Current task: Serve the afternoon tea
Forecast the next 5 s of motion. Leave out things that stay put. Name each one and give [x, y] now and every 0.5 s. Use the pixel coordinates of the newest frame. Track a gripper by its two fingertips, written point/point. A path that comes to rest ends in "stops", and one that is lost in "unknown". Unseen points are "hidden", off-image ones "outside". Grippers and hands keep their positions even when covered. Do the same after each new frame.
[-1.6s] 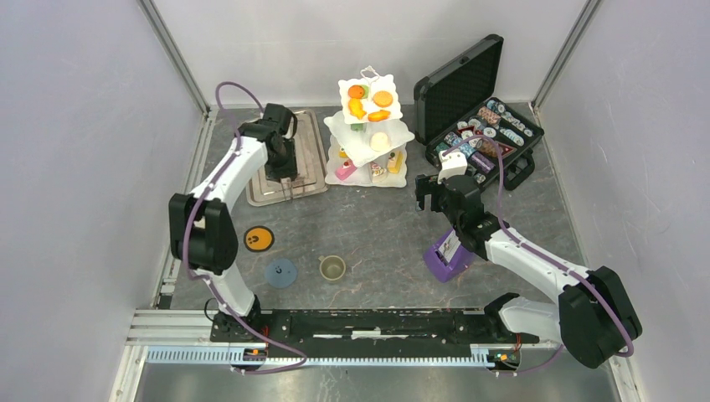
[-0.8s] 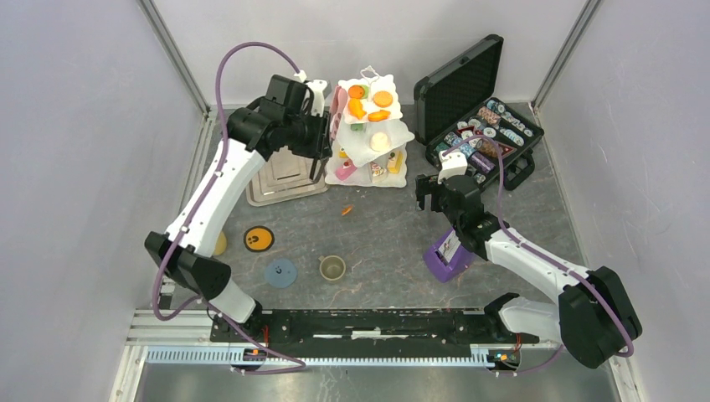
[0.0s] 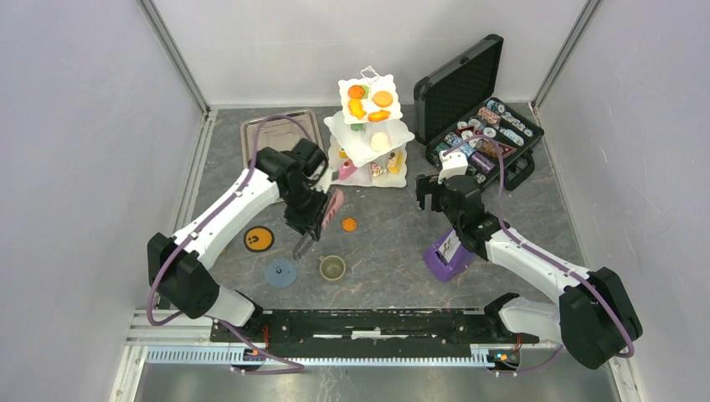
pink-tipped tongs: [319, 223] [324, 228] [329, 233] [332, 236] [333, 236] [334, 227] [337, 189] [344, 125] [277, 141] [260, 125] [262, 133]
round orange pastry: [348, 224] [348, 224] [348, 224] [348, 225] [348, 225] [349, 218] [352, 175] hidden hidden hidden hidden
robot's left gripper: [310, 236]/[319, 239] [319, 245]/[328, 250] [318, 244]/[328, 250] [318, 241]/[330, 248] [320, 240]/[332, 247] [319, 237]/[329, 243] [322, 204]/[332, 210] [333, 137]/[344, 141] [274, 157]/[284, 158] [256, 136]/[265, 134] [261, 133]/[268, 131]

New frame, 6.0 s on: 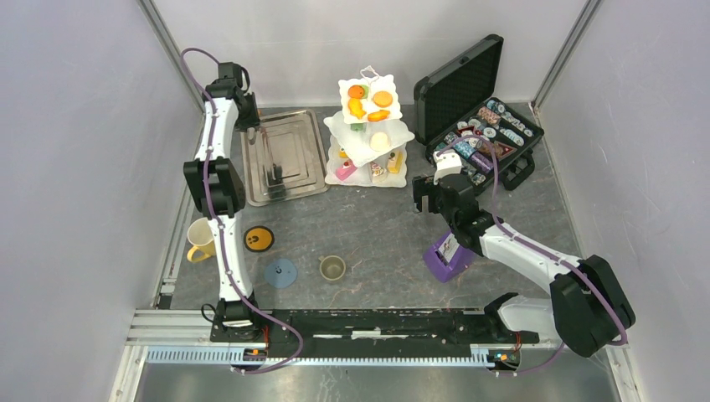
pink-tipped tongs: [267, 153] [266, 152] [265, 151] [265, 148] [265, 146] [264, 145] [263, 144] [258, 133] [251, 119] [249, 105] [318, 114]
round orange pastry: hidden hidden hidden hidden hidden hidden hidden hidden hidden [253, 88] [332, 92]
robot's left gripper: [250, 131]/[258, 129] [249, 130]/[259, 128] [249, 131]/[260, 129] [247, 129]/[259, 127] [244, 129]/[256, 126] [244, 128]/[257, 126] [247, 130]/[259, 128] [248, 129]/[257, 127] [242, 113]/[251, 111] [248, 117]/[258, 114] [314, 127]/[324, 128]

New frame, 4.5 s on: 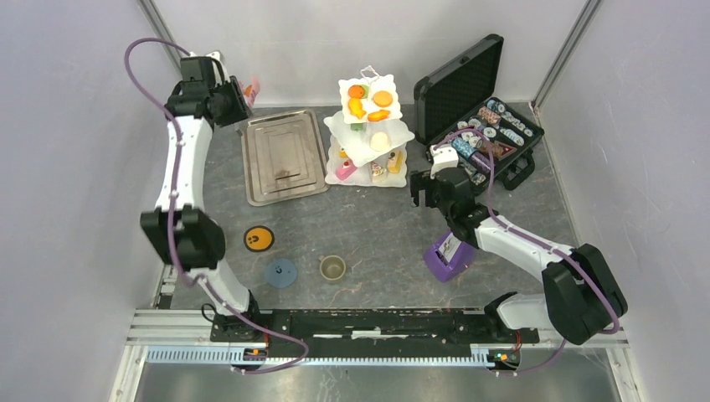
pink-tipped tongs: [245, 105] [313, 113] [333, 118] [336, 120] [307, 115] [302, 135] [302, 159] [302, 178] stops
round orange pastry: [248, 91] [326, 92] [352, 94] [361, 101] stops
blue coaster: [281, 272] [281, 272] [281, 272] [281, 272] [281, 272] [281, 272] [281, 272] [281, 272] [284, 270] [297, 259] [310, 248]
robot's left gripper: [243, 117]/[253, 114] [312, 126]/[322, 127] [329, 134]/[338, 135] [327, 132]/[341, 133] [304, 127]/[318, 128] [284, 176]/[299, 175] [290, 181]/[304, 178] [282, 189]/[301, 183] [257, 257]/[282, 239] [267, 282]/[289, 261] [287, 263]/[308, 247]

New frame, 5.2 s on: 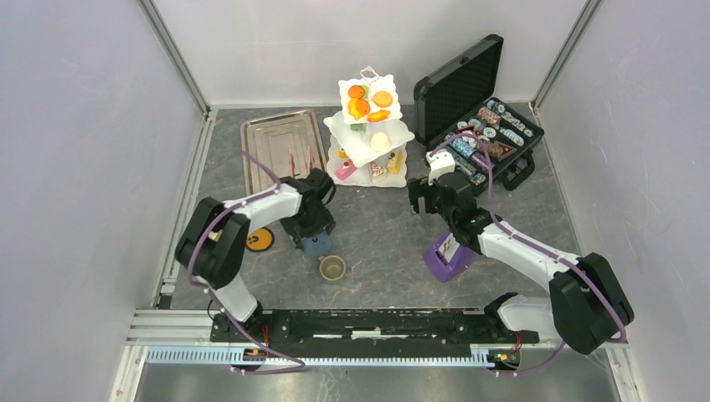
blue coaster: [316, 243] [352, 229] [387, 216] [421, 203] [421, 204] [422, 205] [417, 207] [398, 210] stops
small olive cup: [332, 268] [332, 268] [332, 268] [332, 268] [332, 268] [332, 268] [332, 268] [332, 268] [332, 268] [339, 260] [361, 236]
robot's left gripper: [306, 246]/[328, 234] [336, 215]/[357, 204] [346, 203]/[366, 192] [340, 195]/[366, 186] [333, 177]/[360, 178] [320, 185]/[349, 190] [318, 185]/[347, 190] [318, 185]/[347, 191] [273, 174]/[306, 171] [252, 174]/[284, 166] [260, 174]/[292, 167]
robot's right gripper: [411, 195]/[440, 186] [412, 195]/[442, 186] [413, 193]/[443, 184] [405, 168]/[436, 159] [413, 184]/[442, 178] [413, 205]/[442, 198] [401, 208]/[427, 200] [383, 208]/[409, 200] [341, 249]/[363, 229] [341, 262]/[345, 258] [392, 212]/[392, 212]

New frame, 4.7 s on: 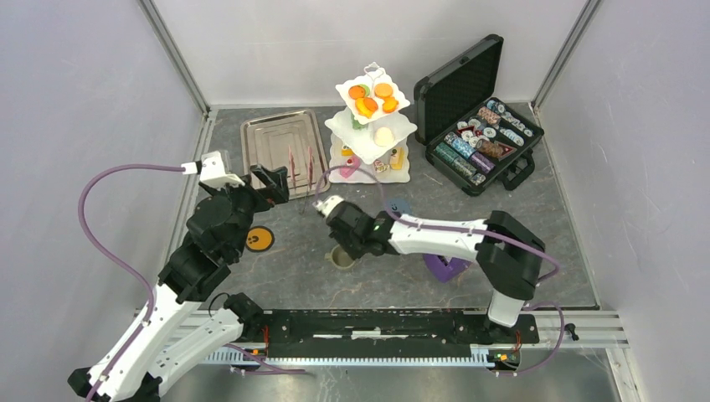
small olive cup: [342, 257] [374, 226] [397, 207] [398, 207] [398, 207] [398, 207] [398, 207] [398, 207] hidden [398, 207] [398, 207]
orange coaster with black rim: [259, 239] [259, 239] [259, 239] [259, 239] [259, 239] [259, 239] [274, 242] [297, 247] [320, 257] [324, 259] hidden
robot's left gripper: [253, 174]/[285, 166] [267, 176]/[300, 171] [272, 177]/[304, 172] [263, 199]/[294, 189] [235, 233]/[258, 215] [240, 234]/[260, 215] [244, 237]/[263, 219] [282, 243]/[303, 228] [302, 235]/[326, 220] [240, 200]/[267, 182] [244, 205]/[272, 188]
robot's right gripper: [352, 246]/[352, 246] [409, 205]/[409, 205] [408, 203]/[408, 203] [398, 204]/[413, 198] [390, 204]/[412, 192] [388, 210]/[409, 196] [386, 209]/[407, 196] [382, 215]/[403, 200] [358, 246]/[375, 223] [317, 271]/[330, 245] [318, 266]/[332, 243]

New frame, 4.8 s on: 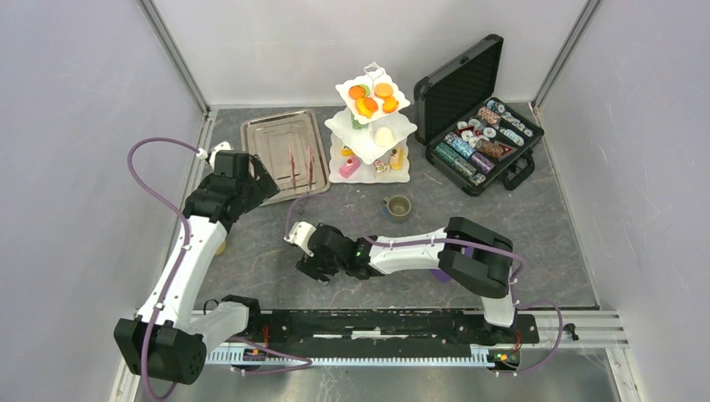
yellow mug: [206, 238] [206, 238] [206, 238] [206, 238] [206, 238] [207, 242] [247, 236] [318, 205] [342, 191] stops
robot's left gripper: [244, 205]/[272, 188] [247, 206]/[275, 190] [251, 203]/[279, 187] [208, 228]/[235, 207] [202, 233]/[221, 214] [215, 232]/[218, 228] [246, 227]/[246, 227] [343, 195]/[343, 195] [361, 195]/[361, 195] [357, 197]/[358, 197] [352, 186]/[362, 193]
robot's right gripper: [316, 270]/[329, 245] [329, 244]/[343, 226] [347, 219]/[364, 203] [347, 211]/[368, 191] [352, 223]/[372, 203] [354, 222]/[374, 202] [356, 221]/[376, 201] [377, 214]/[401, 196] [397, 214]/[425, 199] [401, 212]/[429, 198] [406, 198]/[439, 182]

